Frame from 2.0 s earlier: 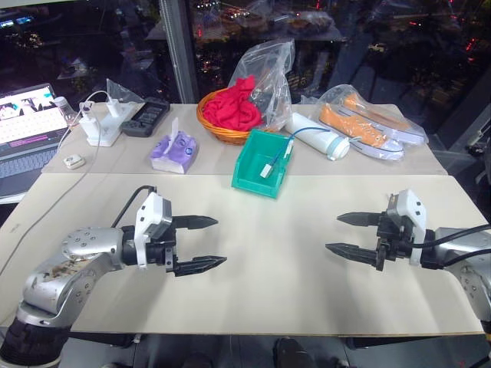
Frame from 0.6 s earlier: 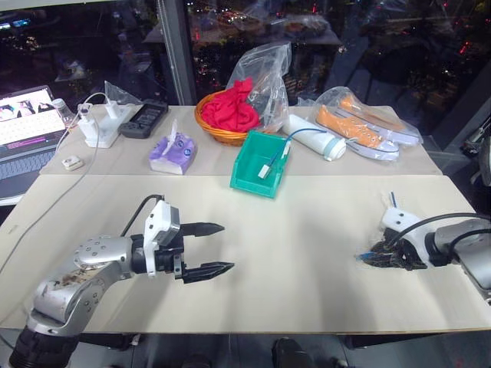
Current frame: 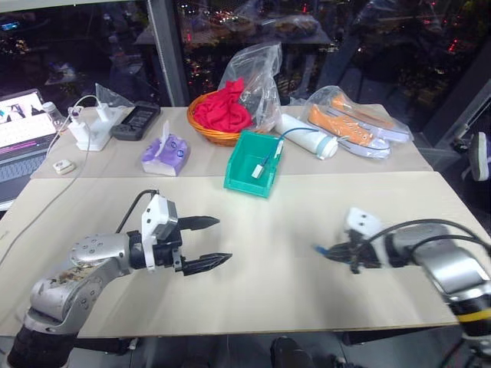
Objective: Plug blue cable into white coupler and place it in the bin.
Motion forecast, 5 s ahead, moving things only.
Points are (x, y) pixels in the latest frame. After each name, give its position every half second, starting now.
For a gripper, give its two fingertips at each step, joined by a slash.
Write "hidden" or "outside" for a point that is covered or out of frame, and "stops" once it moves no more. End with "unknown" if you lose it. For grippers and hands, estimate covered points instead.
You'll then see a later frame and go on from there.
blue network cable: (354, 242) (282, 247) (282, 249) (286, 238) (290, 226) (298, 207) (301, 209) (307, 207) stops
left gripper: (220, 221)/(232, 255) (216, 227)/(228, 261) (219, 237)/(229, 268) (233, 235)/(239, 256) (246, 233)/(249, 245) (259, 223)/(261, 230) (263, 223)/(265, 230) (267, 224)/(269, 232) (267, 223)/(270, 233) (266, 222)/(271, 235) (265, 221)/(272, 237)
right gripper: (325, 251)/(323, 255) (242, 260)/(242, 264) (264, 232)/(255, 251) (268, 247)/(256, 261) (272, 262)/(258, 272) (264, 257)/(262, 259) (271, 219)/(269, 224) (264, 215)/(266, 224) (266, 216)/(268, 224) stops

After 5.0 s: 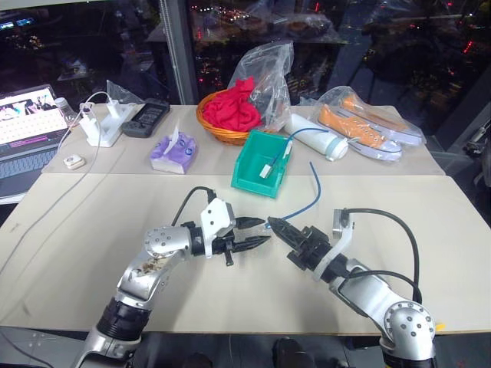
blue network cable: (307, 204) (321, 195) (311, 192) (308, 195) (309, 195) (316, 192) (322, 190) (311, 199) (310, 200) (312, 196) (308, 196)
white coupler: hidden hidden (153, 237) (153, 237) (155, 236) (195, 232) (259, 234) (274, 247) (278, 250) stops
left gripper: (265, 221)/(272, 237) (195, 186)/(210, 196) (138, 238)/(165, 236) (132, 244)/(170, 245) (148, 235)/(170, 239) (195, 231)/(203, 235) (259, 232)/(265, 240) (274, 246)/(280, 255) (278, 248)/(284, 258) stops
right gripper: (269, 217)/(270, 223) (280, 210)/(282, 216) (272, 209)/(274, 215) (269, 211)/(271, 217) (270, 210)/(272, 217) (276, 207)/(278, 213) (283, 210)/(285, 216) (280, 230)/(283, 235) (281, 233)/(283, 239) (277, 228)/(279, 234) (276, 231)/(278, 236)

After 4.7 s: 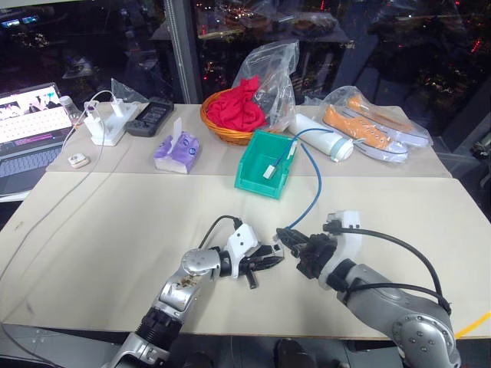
blue network cable: (311, 196) (305, 196) (298, 196) (288, 197) (272, 201) (258, 204) (262, 205) (245, 212) (267, 204) (289, 196) (305, 197)
white coupler: (278, 251) (278, 251) (278, 251) (275, 253) (271, 256) hidden (265, 258) hidden hidden hidden (281, 250)
left gripper: (278, 249)/(285, 258) (278, 249)/(285, 258) (278, 250)/(285, 258) (276, 252)/(282, 260) (271, 255)/(276, 264) (266, 257)/(271, 265) (267, 259)/(273, 267) (266, 259)/(272, 268) (272, 255)/(278, 263) (277, 251)/(284, 259) (280, 249)/(287, 257)
right gripper: (276, 228)/(278, 234) (276, 232)/(278, 237) (275, 236)/(278, 241) (273, 240)/(277, 244) (267, 244)/(271, 246) (260, 243)/(264, 246) (263, 248)/(267, 249) (255, 247)/(260, 248) (265, 238)/(269, 240) (274, 229)/(277, 233) (282, 227)/(284, 232)

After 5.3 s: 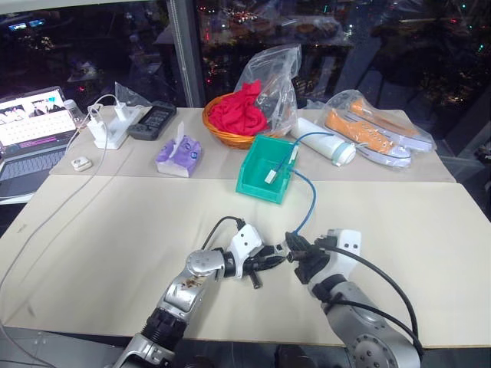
blue network cable: (308, 204) (308, 202) (310, 199) (302, 200) (296, 199) (278, 201) (264, 204) (256, 208) (256, 210) (256, 211) (262, 207)
white coupler: (281, 250) (281, 250) (281, 250) (280, 250) (278, 250) (273, 251) (268, 253) (263, 255) (261, 257) (261, 258) (270, 253)
left gripper: (280, 249)/(287, 258) (280, 249)/(287, 258) (281, 248)/(287, 257) (280, 248)/(286, 257) (278, 248)/(285, 257) (273, 250)/(279, 259) (268, 252)/(274, 261) (263, 254)/(269, 263) (262, 256)/(268, 265) (262, 257)/(269, 265) (270, 251)/(277, 260)
right gripper: (285, 232)/(288, 238) (285, 232)/(287, 238) (283, 229)/(285, 235) (281, 233)/(283, 238) (278, 235)/(281, 239) (270, 237)/(274, 240) (265, 241)/(269, 243) (260, 244)/(264, 246) (258, 246)/(263, 248) (258, 246)/(263, 248) (265, 241)/(270, 242)

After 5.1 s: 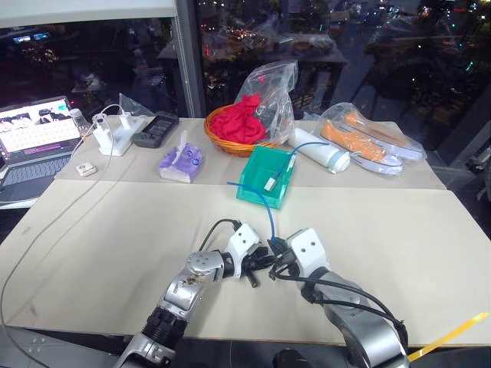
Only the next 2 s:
blue network cable: (263, 205) (274, 200) (295, 162) (317, 116) (286, 139)
white coupler: (272, 251) hidden hidden (279, 172) (270, 181)
left gripper: (272, 250)/(278, 258) (272, 232)/(282, 248) (265, 225)/(278, 240) (258, 221)/(272, 235) (257, 220)/(271, 234)
right gripper: (267, 239)/(272, 241) (277, 235)/(282, 236) (285, 198)/(288, 202) (292, 154)/(292, 160) (283, 139)/(283, 147)

